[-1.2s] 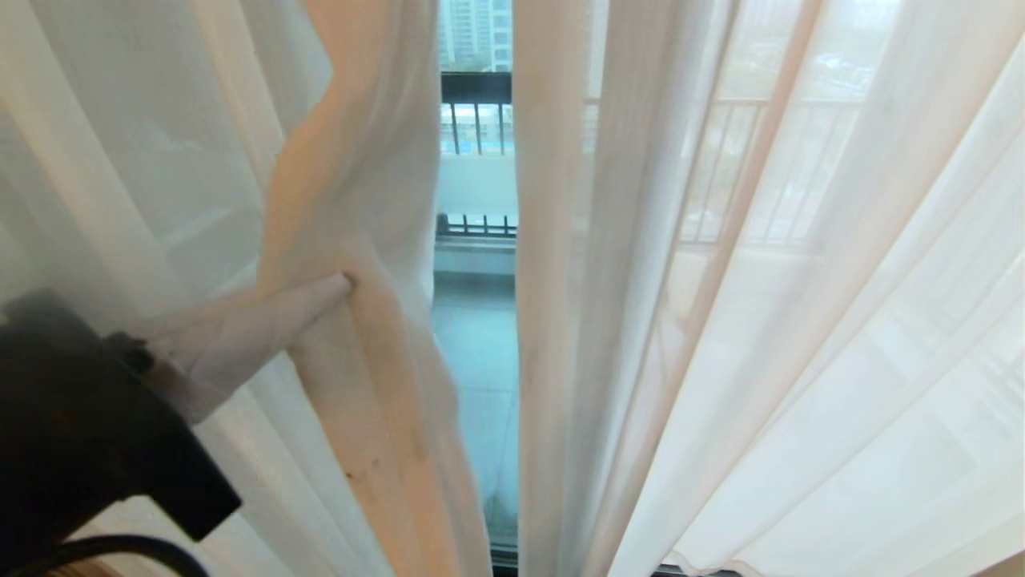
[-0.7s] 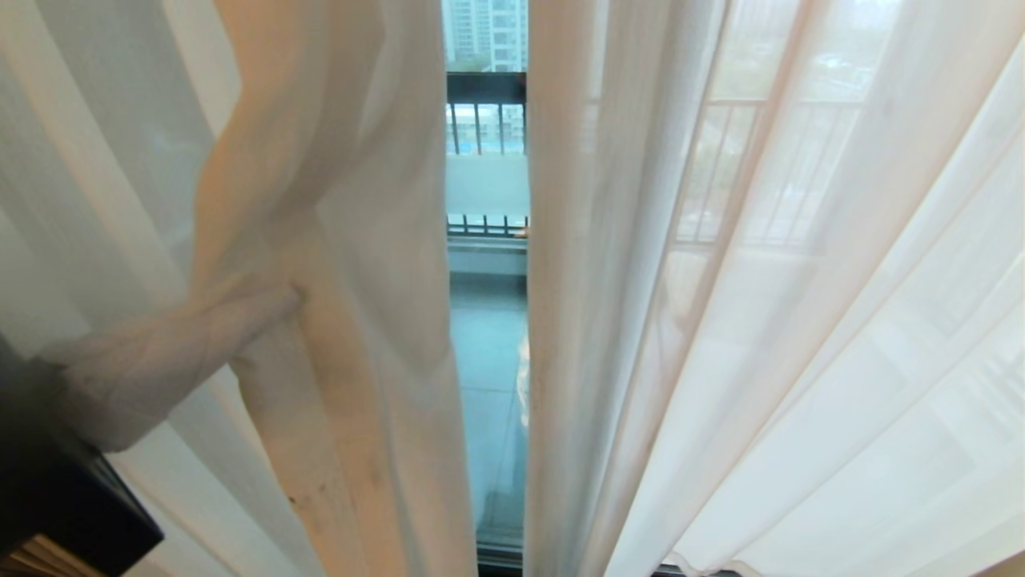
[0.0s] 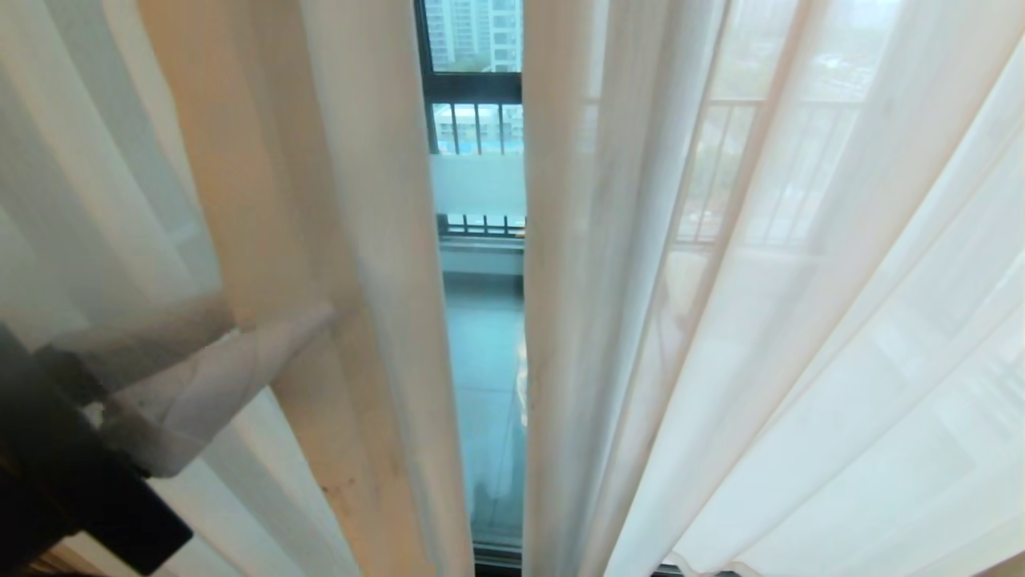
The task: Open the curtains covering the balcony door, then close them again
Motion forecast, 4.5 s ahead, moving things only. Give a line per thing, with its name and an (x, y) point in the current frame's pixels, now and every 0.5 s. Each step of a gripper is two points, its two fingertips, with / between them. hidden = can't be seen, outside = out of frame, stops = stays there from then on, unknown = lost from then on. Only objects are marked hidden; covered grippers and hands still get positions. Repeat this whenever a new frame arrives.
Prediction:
sheer cream curtain panel: (229, 285) (243, 283) (255, 282) (258, 283) (254, 287) (249, 289) (243, 290) (240, 290) (243, 290) (248, 290)
robot's left gripper: (255, 286)/(302, 308) (297, 246)/(413, 306) (342, 216)/(514, 308) (331, 227)/(464, 299) (195, 237)/(199, 239) (111, 434)/(115, 435) outside outside stops

